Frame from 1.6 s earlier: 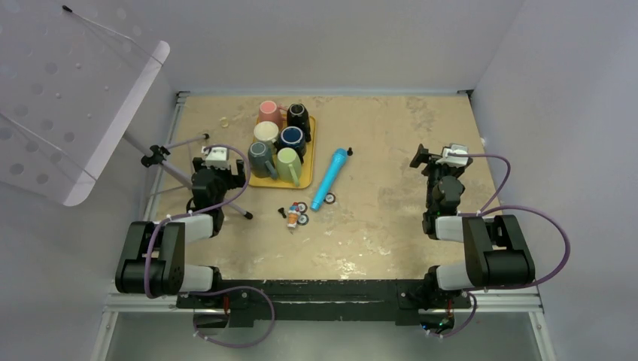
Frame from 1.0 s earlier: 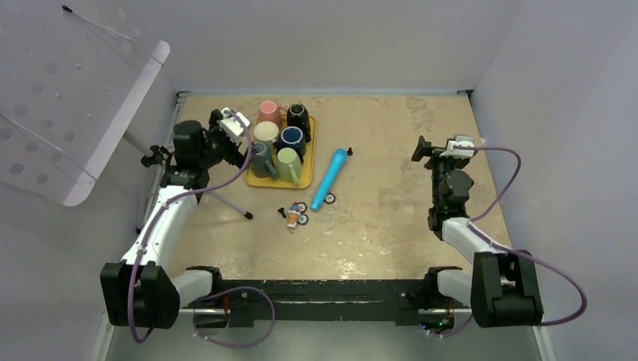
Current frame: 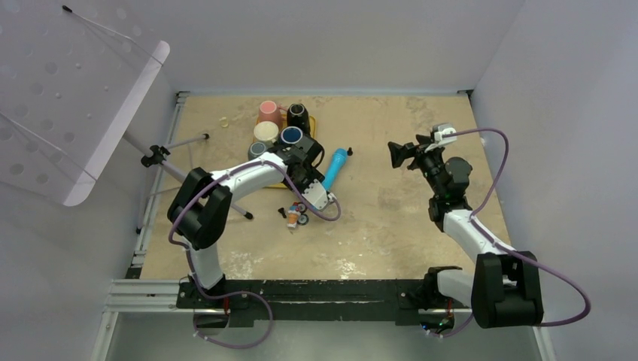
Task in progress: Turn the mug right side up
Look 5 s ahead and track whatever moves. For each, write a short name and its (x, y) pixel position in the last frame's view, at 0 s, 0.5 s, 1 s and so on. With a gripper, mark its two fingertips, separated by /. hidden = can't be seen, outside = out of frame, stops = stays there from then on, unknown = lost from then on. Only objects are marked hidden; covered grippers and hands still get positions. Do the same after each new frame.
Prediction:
light green mug: hidden hidden hidden (309, 138) (344, 133) (396, 134) (416, 158) (416, 158) (416, 158) (416, 158) hidden
grey-blue mug: (261, 161) (261, 161) (261, 161) (261, 161) (261, 161) (261, 161) (261, 161) (261, 161) (267, 158) (290, 137) (318, 137)
robot's left gripper: (303, 171)/(294, 181) (300, 169)/(298, 170) (316, 122)/(316, 125) (317, 126)/(318, 128) (310, 114)/(323, 138) (283, 116)/(293, 145) (281, 150)/(275, 175) (279, 159)/(269, 175) (278, 163)/(276, 166) (297, 114)/(299, 117) (313, 118)/(314, 120)
robot's right gripper: (389, 142)/(415, 135) (388, 143)/(414, 136) (373, 143)/(396, 131) (326, 158)/(335, 139) (320, 146)/(321, 145) (409, 137)/(411, 137) (403, 160)/(406, 160) (398, 151)/(415, 148) (395, 140)/(414, 136) (334, 152)/(351, 134) (314, 151)/(316, 142)

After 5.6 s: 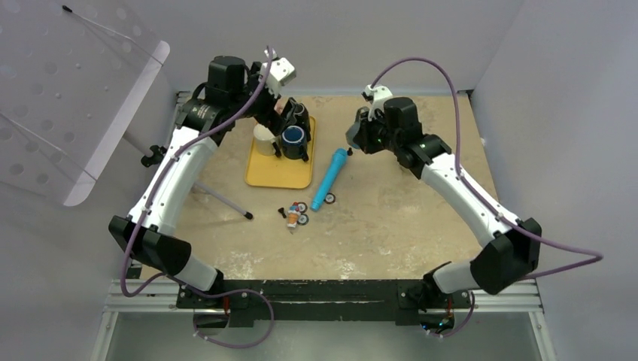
grey-blue mug: (362, 133) (386, 170) (390, 170) (390, 170) (390, 170) (390, 170) (390, 170) (390, 170) hidden hidden hidden
cream mug: (266, 138) (266, 138) hidden hidden hidden (270, 147) (290, 137) (302, 142) (347, 175) (378, 197) (378, 197)
robot's left gripper: (275, 96)/(296, 120) (266, 116)/(277, 143) (277, 138)/(271, 159) (280, 143)/(273, 156) (278, 145)/(277, 146) (278, 132)/(278, 135) (296, 118)/(297, 120) (296, 110)/(309, 131) (266, 102)/(288, 126) (270, 128)/(289, 145) (304, 142)/(313, 162)
robot's right gripper: (356, 139)/(357, 139) (377, 174)/(378, 174) (369, 161)/(388, 153) (370, 153)/(391, 145) (369, 153)/(389, 145) (354, 144)/(376, 133) (306, 156)/(315, 141) (303, 150)/(304, 149) (356, 172)/(358, 171) (367, 208)/(368, 207) (361, 207)/(376, 199)

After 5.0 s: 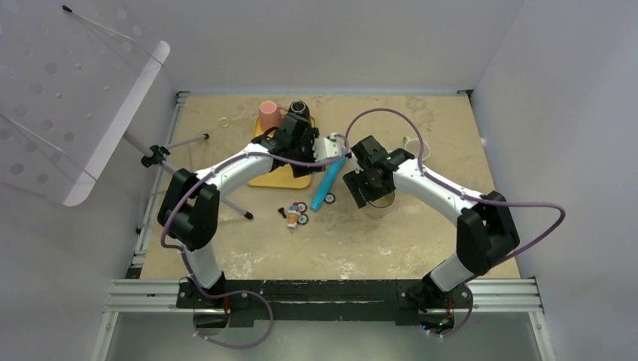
dark blue mug: hidden hidden hidden hidden (298, 138) (321, 138) hidden (426, 182) (425, 186) stops
robot's left gripper: (305, 146)/(310, 169) (309, 144)/(298, 162) (301, 150)/(299, 152) (304, 109)/(305, 113) (318, 121)/(320, 124) (324, 115)/(329, 128) (265, 90)/(290, 116) (261, 113)/(279, 139) (276, 128)/(286, 154) (299, 128)/(289, 154) (313, 117)/(300, 131)
robot's right gripper: (360, 205)/(377, 196) (356, 202)/(377, 190) (355, 200)/(377, 188) (338, 176)/(360, 161) (312, 164)/(322, 142) (310, 158)/(310, 157) (384, 142)/(386, 142) (417, 179)/(419, 179) (413, 195)/(415, 195) (406, 176)/(434, 177) (424, 154)/(456, 157)

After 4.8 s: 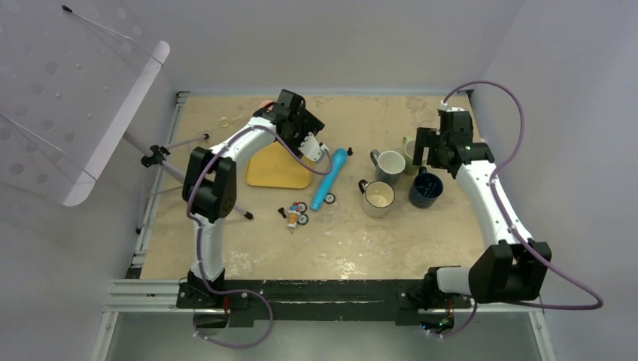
black mug: hidden hidden hidden hidden (289, 138) (333, 149) (354, 214) stops
pink mug: (270, 114) (267, 114) hidden hidden (263, 119) (263, 119) (263, 119) (263, 119) (263, 119) (263, 120) (265, 127)
robot's left gripper: (311, 121)/(297, 140) (308, 129)/(298, 137) (305, 131)/(303, 134) (297, 96)/(299, 100) (303, 114)/(304, 118) (268, 88)/(289, 112) (245, 101)/(266, 125) (254, 101)/(268, 127) (274, 84)/(283, 109) (273, 101)/(279, 122) (273, 114)/(278, 130)
robot's right gripper: (420, 160)/(451, 162) (422, 150)/(454, 154) (415, 148)/(447, 150) (352, 140)/(377, 127) (293, 152)/(297, 143) (327, 160)/(329, 159) (345, 225)/(347, 224) (333, 231)/(356, 213) (339, 188)/(366, 175) (339, 195)/(365, 181) (341, 195)/(366, 181)

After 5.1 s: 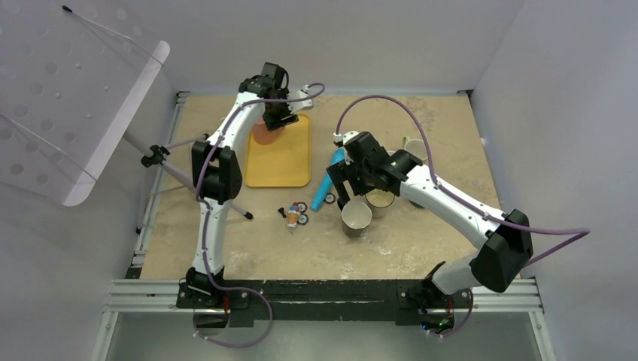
pink mug: (265, 129) (265, 132) (268, 136) (280, 132) (288, 143) (344, 166) (402, 200) (397, 228) stops
robot's left gripper: (272, 114)/(278, 129) (276, 118)/(279, 131) (283, 126)/(284, 128) (294, 103)/(295, 105) (304, 118)/(305, 120) (254, 104)/(278, 125) (231, 156)/(257, 173) (225, 166)/(252, 181) (219, 169)/(248, 179) (214, 167)/(244, 171) (215, 167)/(246, 171)
robot's right gripper: (341, 195)/(367, 181) (341, 199)/(366, 185) (339, 196)/(364, 182) (295, 166)/(312, 151) (290, 156)/(291, 151) (342, 149)/(344, 148) (393, 213)/(395, 213) (379, 235)/(387, 234) (365, 175)/(396, 171) (425, 152)/(458, 164) (431, 153)/(462, 167)

